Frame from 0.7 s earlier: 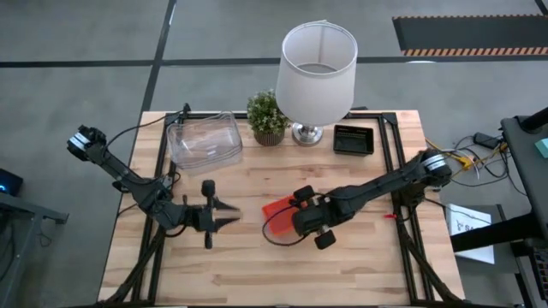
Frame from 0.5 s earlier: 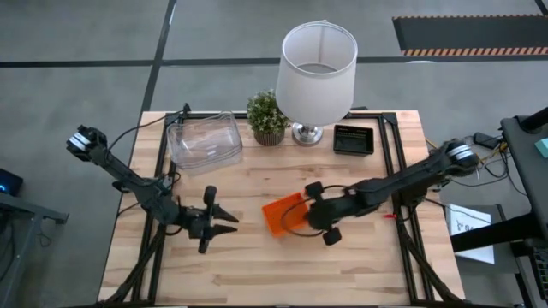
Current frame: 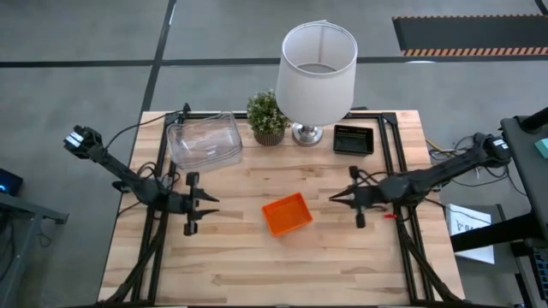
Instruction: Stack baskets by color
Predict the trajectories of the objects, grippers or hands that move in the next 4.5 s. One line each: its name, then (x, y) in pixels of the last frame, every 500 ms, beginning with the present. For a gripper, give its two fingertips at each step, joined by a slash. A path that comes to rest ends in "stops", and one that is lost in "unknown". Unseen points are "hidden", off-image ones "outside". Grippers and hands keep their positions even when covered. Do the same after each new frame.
robot's left gripper: (220, 203)/(220, 210) (220, 202)/(220, 209) (222, 191)/(223, 197) (224, 189)/(225, 195) (228, 194)/(229, 200) (230, 198)/(230, 203) stops
robot's right gripper: (329, 199)/(329, 199) (356, 183)/(356, 183) (349, 186)/(349, 186) stops

